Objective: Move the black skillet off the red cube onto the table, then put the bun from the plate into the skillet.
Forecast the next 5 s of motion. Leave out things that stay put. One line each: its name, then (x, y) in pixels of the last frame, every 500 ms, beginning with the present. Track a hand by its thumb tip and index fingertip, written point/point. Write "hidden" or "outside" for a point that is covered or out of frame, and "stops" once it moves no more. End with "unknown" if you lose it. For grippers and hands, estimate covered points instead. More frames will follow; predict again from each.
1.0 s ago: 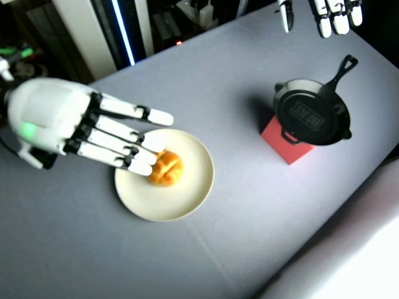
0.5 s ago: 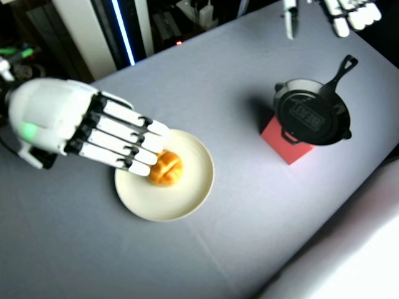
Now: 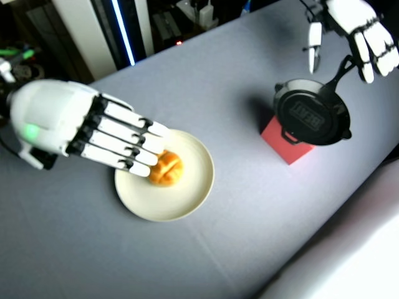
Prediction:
black skillet: (314, 109) (314, 109) (315, 104) (309, 78) (254, 49) (233, 58) (234, 82) (234, 91) stops
left robot hand: (138, 125)/(169, 133) (140, 126)/(170, 133) (141, 127)/(170, 135) (142, 128)/(170, 135) (142, 128)/(170, 135) (142, 128)/(170, 135) (142, 128)/(170, 135) (145, 133)/(173, 140) (157, 151)/(183, 157) (168, 150)/(190, 155) (202, 105)/(224, 101)
right robot hand: (312, 73)/(370, 82) (316, 87)/(345, 103) (319, 81)/(343, 94) (317, 58)/(343, 70) (280, 36)/(297, 52) (260, 41)/(274, 61) (249, 57)/(271, 71) (246, 54)/(273, 72) (249, 36)/(295, 44) (251, 30)/(304, 32) (262, 16)/(320, 20)

